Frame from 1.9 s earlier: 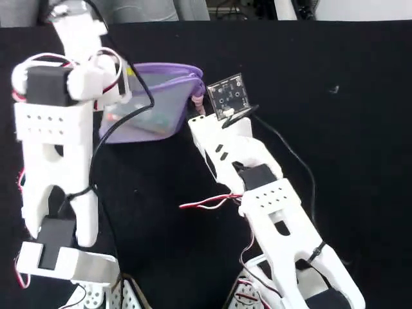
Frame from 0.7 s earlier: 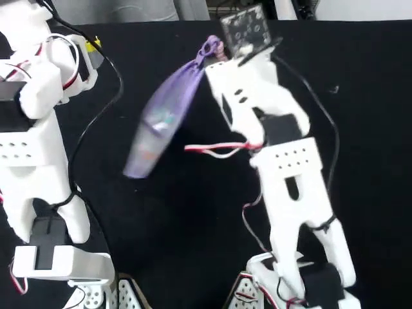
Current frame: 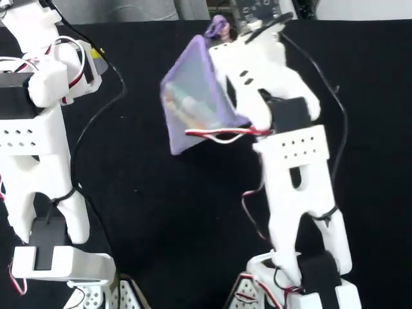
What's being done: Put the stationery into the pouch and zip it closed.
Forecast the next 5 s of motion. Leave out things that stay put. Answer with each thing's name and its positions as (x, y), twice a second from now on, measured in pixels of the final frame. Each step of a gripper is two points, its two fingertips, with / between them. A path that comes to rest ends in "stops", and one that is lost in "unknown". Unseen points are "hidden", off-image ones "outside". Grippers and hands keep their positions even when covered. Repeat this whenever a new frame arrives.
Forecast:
purple mesh zipper pouch: (201, 98) (187, 121) (174, 141) (169, 151) (165, 155) (163, 150) (162, 144) (161, 143) (171, 151) (183, 161) (196, 171)
left gripper: (90, 75)/(102, 71) (70, 77)/(81, 74) (55, 79)/(65, 76) (57, 82)/(67, 79) (66, 106)/(76, 104) (89, 155)/(101, 156) (124, 178)/(134, 180) (139, 172)/(148, 175) (115, 170)/(124, 171) (83, 170)/(92, 171) (51, 169)/(60, 170)
right gripper: (220, 34)/(229, 30) (187, 80)/(195, 74) (158, 121)/(165, 114) (148, 148)/(155, 139) (140, 161)/(147, 148) (135, 150)/(143, 132) (130, 129)/(139, 112) (127, 113)/(136, 102) (143, 114)/(152, 102) (163, 117)/(173, 105) (184, 121)/(194, 107)

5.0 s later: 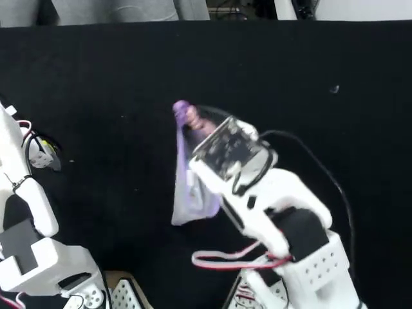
purple mesh zipper pouch: (196, 171) (227, 142) (265, 104) (266, 103) (245, 131) (250, 147) (257, 154) (258, 158) (255, 163) (252, 168) (249, 171)
left gripper: (51, 169)/(60, 170) (53, 169)/(62, 169) (56, 169)/(64, 169) (57, 170)/(65, 170) (67, 169)/(77, 170) (102, 166)/(113, 167) (144, 162)/(158, 162) (157, 160)/(174, 164) (171, 166)/(190, 180) (185, 172)/(206, 197) (199, 176)/(216, 203)
right gripper: (184, 121)/(194, 107) (258, 77)/(267, 72) (296, 42)/(304, 38) (265, 51)/(274, 46) (225, 118)/(234, 110) (225, 169)/(237, 157) (237, 179)/(249, 166) (239, 183)/(251, 170) (235, 187)/(247, 174) (232, 191)/(243, 178) (228, 194)/(239, 181)

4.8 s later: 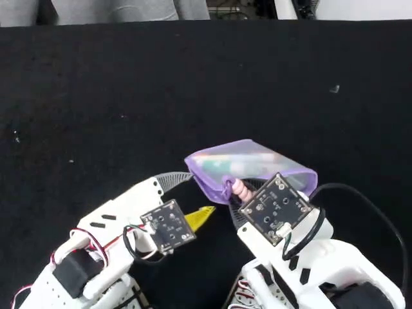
purple mesh zipper pouch: (250, 171) (247, 171) (244, 169) (241, 165) (239, 160) (239, 153) (232, 160) (218, 136) (206, 121) (204, 119) (203, 118)
left gripper: (194, 175)/(216, 207) (207, 177)/(217, 197) (214, 179)/(217, 191) (213, 179)/(215, 189) (214, 173)/(217, 184) (217, 169)/(220, 180) (210, 178)/(211, 186) (195, 155)/(199, 165) (182, 145)/(192, 147) stops
right gripper: (230, 193)/(240, 180) (226, 194)/(236, 183) (230, 194)/(240, 183) (246, 189)/(257, 177) (261, 178)/(274, 166) (268, 166)/(283, 151) (295, 152)/(304, 147) (286, 170)/(317, 156) (230, 199)/(250, 178) (216, 190)/(232, 167) (201, 182)/(214, 157)

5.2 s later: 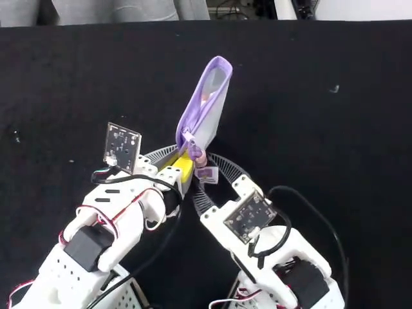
purple mesh zipper pouch: (202, 117) (201, 117) (202, 117) (196, 116) (193, 116) (193, 116) (192, 116) (190, 116) (189, 115) (189, 117) (196, 123)
left gripper: (181, 145)/(189, 149) (179, 144)/(189, 147) (180, 145)/(191, 148) (176, 142)/(185, 144) (173, 140)/(183, 143) (173, 140)/(183, 143) (173, 141)/(182, 144) (171, 142)/(182, 145) (169, 141)/(180, 145) (167, 142)/(179, 147) (172, 148)/(181, 153)
right gripper: (195, 178)/(207, 153) (196, 163)/(207, 155) (208, 168)/(216, 162) (214, 164)/(227, 152) (190, 173)/(212, 145) (184, 181)/(199, 153) (194, 155)/(213, 137) (187, 160)/(212, 134) (177, 172)/(199, 142) (178, 173)/(195, 146) (190, 188)/(197, 174)

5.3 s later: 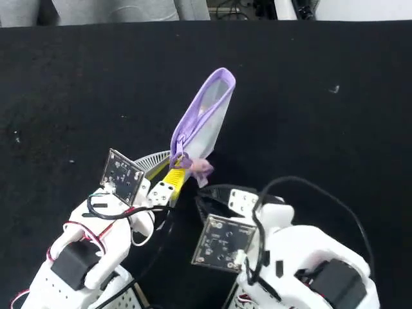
right gripper: (196, 197)/(198, 191) (190, 187)/(199, 165) (185, 179)/(195, 152) (186, 176)/(190, 160) (211, 158)/(219, 145) (242, 128)/(248, 120) (231, 135)/(247, 121) (200, 156)/(227, 136) (187, 166)/(210, 145) (185, 161)/(203, 146) (190, 157)/(204, 146)

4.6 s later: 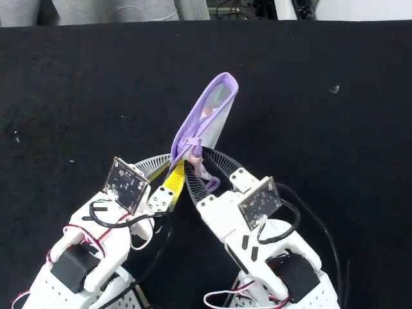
purple mesh zipper pouch: (201, 127) (203, 129) (203, 129) (205, 129) (205, 128) (205, 128) (204, 127) (194, 126) (161, 123) (137, 131) (126, 134)
left gripper: (174, 154)/(184, 158) (176, 154)/(185, 160) (176, 154)/(186, 159) (179, 154)/(188, 159) (179, 153)/(188, 158) (178, 154)/(187, 159) (176, 152)/(188, 158) (161, 142)/(187, 153) (128, 124)/(159, 128) (104, 108)/(137, 114) (88, 131)/(105, 134)
right gripper: (185, 160)/(202, 147) (192, 156)/(205, 145) (208, 142)/(223, 129) (233, 108)/(245, 93) (257, 77)/(269, 63) (284, 55)/(292, 45) (303, 59)/(310, 51) (326, 98)/(336, 91) (315, 127)/(329, 120) (314, 123)/(343, 121) (296, 122)/(317, 121)

